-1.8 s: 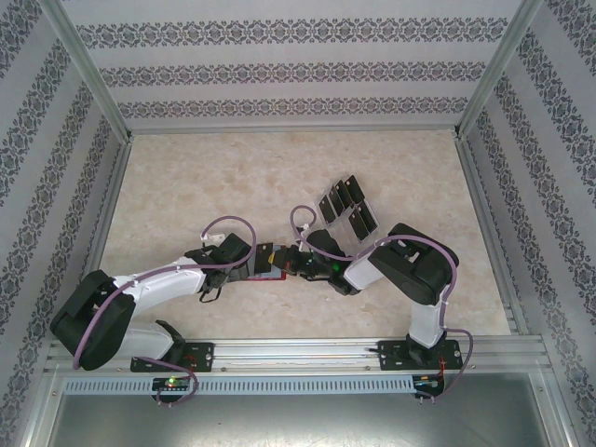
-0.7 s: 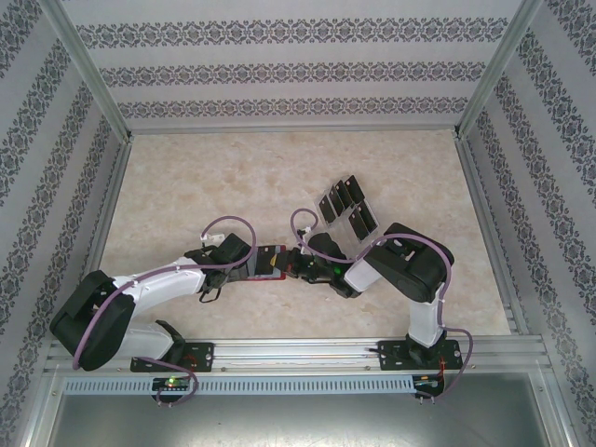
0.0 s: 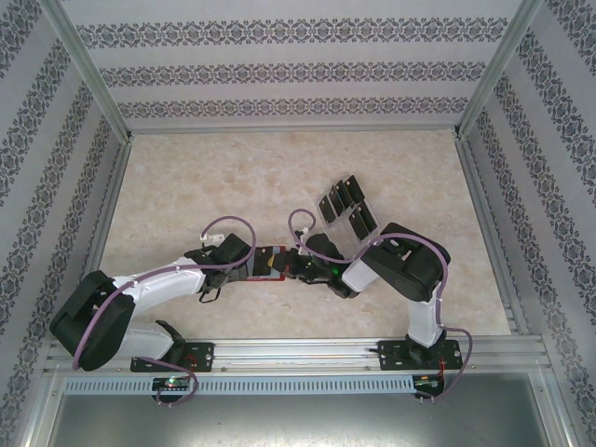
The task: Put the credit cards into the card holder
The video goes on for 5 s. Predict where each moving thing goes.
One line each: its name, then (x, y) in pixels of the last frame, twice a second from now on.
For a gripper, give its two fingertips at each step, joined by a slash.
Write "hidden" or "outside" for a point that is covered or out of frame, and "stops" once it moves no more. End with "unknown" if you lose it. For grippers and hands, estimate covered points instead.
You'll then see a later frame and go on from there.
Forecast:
robot's left gripper: (203, 271)/(236, 266) (203, 271)/(236, 266) (203, 271)/(236, 266) (203, 271)/(236, 266) (202, 272)/(235, 267) (206, 263)/(239, 260) (229, 258)/(262, 259) (232, 260)/(264, 263) (224, 261)/(257, 262) (218, 262)/(251, 262) (219, 258)/(252, 256)
robot's right gripper: (270, 263)/(270, 263) (270, 265)/(270, 265) (268, 265)/(269, 265) (262, 265)/(262, 265) (258, 261)/(267, 266) (279, 250)/(294, 251) (290, 260)/(301, 259) (296, 258)/(296, 258) (298, 259)/(299, 259) stops

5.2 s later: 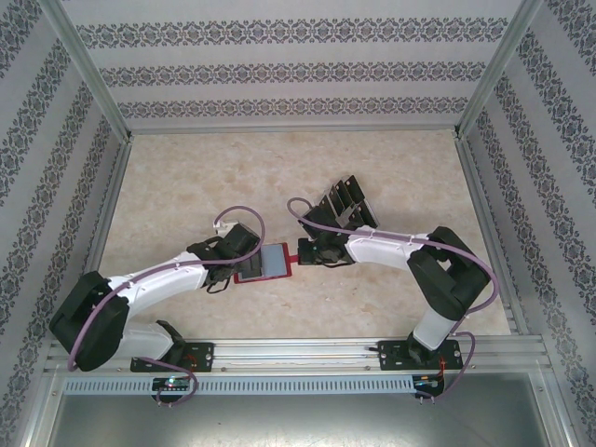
robot's left gripper: (218, 257)/(252, 254) (213, 265)/(246, 264) (211, 266)/(244, 263) (204, 276)/(237, 273) (204, 278)/(237, 274) (204, 278)/(237, 274) (204, 278)/(237, 274) (209, 270)/(242, 265) (225, 278)/(258, 278) (233, 280)/(265, 283) (230, 269)/(263, 270)
robot's right gripper: (304, 256)/(304, 256) (302, 251)/(311, 251) (278, 244)/(292, 243) (270, 249)/(285, 247) (270, 253)/(284, 250) (265, 255)/(278, 253) (254, 255)/(267, 254) stops

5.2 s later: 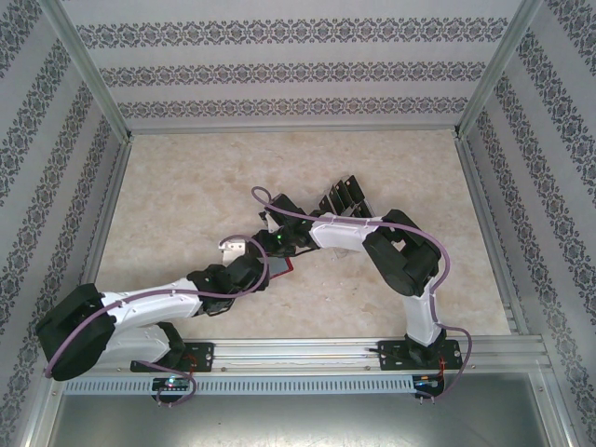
robot's left gripper: (228, 269)/(261, 269) (230, 272)/(262, 273) (231, 278)/(263, 282) (230, 271)/(263, 274) (221, 269)/(254, 268) (205, 273)/(239, 267) (193, 276)/(225, 265) (196, 279)/(228, 268) (194, 272)/(224, 258) (187, 265)/(216, 248) (180, 262)/(208, 243)
robot's right gripper: (251, 253)/(264, 254) (250, 253)/(263, 253) (250, 253)/(262, 254) (250, 253)/(262, 254) (255, 233)/(268, 234) (262, 242)/(275, 243) (263, 256)/(276, 255) (255, 259)/(268, 258) (244, 259)/(257, 258) (234, 264)/(248, 263) (219, 267)/(233, 266)

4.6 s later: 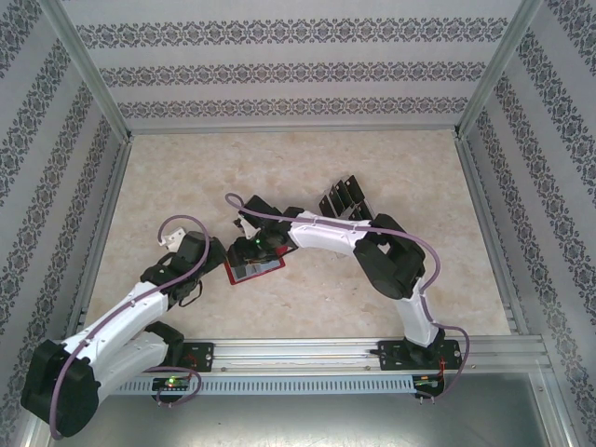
red card holder: (253, 260) (253, 260) (253, 260) (253, 260) (253, 260) (250, 260) (244, 260) (243, 260) (240, 261) stops
black credit card: (238, 264) (242, 263) (242, 263) (242, 263) (242, 263) (238, 262) (232, 260) (231, 260) (228, 260) stops
robot's left gripper: (186, 265)/(214, 247) (179, 259)/(206, 239) (181, 258)/(210, 240) (184, 260)/(212, 243) (184, 260)/(213, 243) (185, 260)/(213, 243) (185, 257)/(213, 240) (178, 254)/(206, 236) stops
robot's right gripper: (232, 265)/(246, 263) (218, 264)/(232, 262) (253, 217)/(267, 217) (259, 257)/(274, 255) (260, 261)/(275, 259) (247, 264)/(262, 262) (229, 266)/(243, 263) (221, 264)/(236, 261) (211, 265)/(225, 263) (197, 258)/(210, 257) (190, 233)/(203, 234)

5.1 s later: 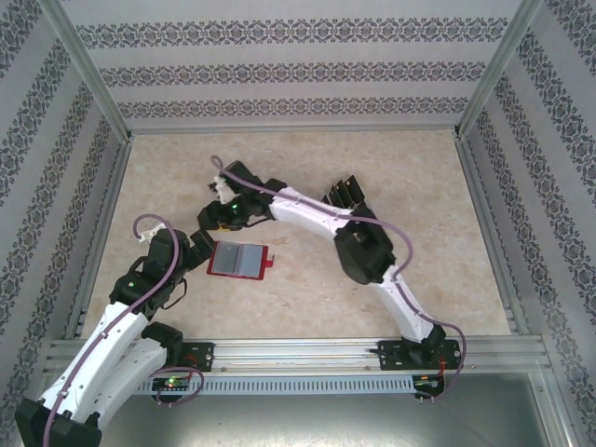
red card holder: (237, 260) (237, 260) (237, 260) (249, 259) (255, 258) stops
black credit card: (225, 258) (225, 258) (225, 258) (237, 260) (243, 261) stops
robot's left gripper: (176, 257)/(204, 239) (183, 250)/(213, 232) (190, 235)/(215, 209) (203, 226)/(223, 195) (220, 215)/(239, 184) (220, 205)/(238, 174) (224, 205)/(242, 174) (227, 203)/(245, 172) (229, 202)/(246, 170) stops
robot's right gripper: (201, 227)/(214, 228) (266, 235)/(282, 235) (269, 255)/(284, 253) (286, 250)/(286, 250) (291, 224)/(303, 223) (318, 201)/(330, 198) (323, 206)/(334, 202) (326, 206)/(334, 202) (326, 208)/(334, 204) (329, 207)/(331, 206) (326, 207)/(327, 207)

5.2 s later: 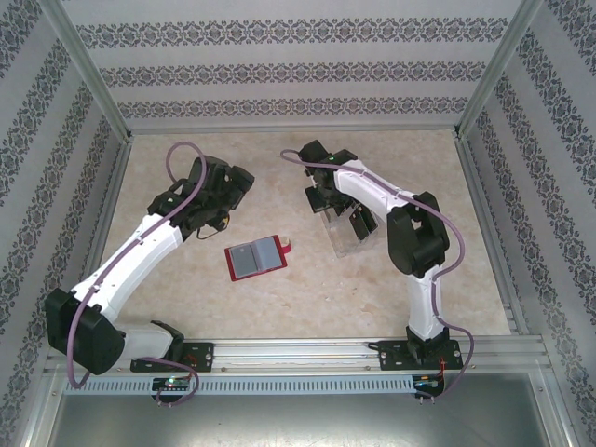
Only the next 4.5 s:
black credit card: (323, 207) (313, 198) (280, 227) (268, 240) (264, 243) (260, 248) (259, 250) stops
robot's left gripper: (228, 211)/(248, 182) (213, 233)/(241, 214) (211, 251)/(243, 241) (207, 271)/(239, 263) (205, 275)/(237, 268) stops
robot's right gripper: (326, 205)/(326, 204) (323, 188)/(324, 187) (284, 226)/(285, 226) (275, 239)/(276, 239) (271, 241)/(271, 241) (267, 247)/(267, 247) (267, 248)/(267, 248) (268, 250)/(269, 250) stops

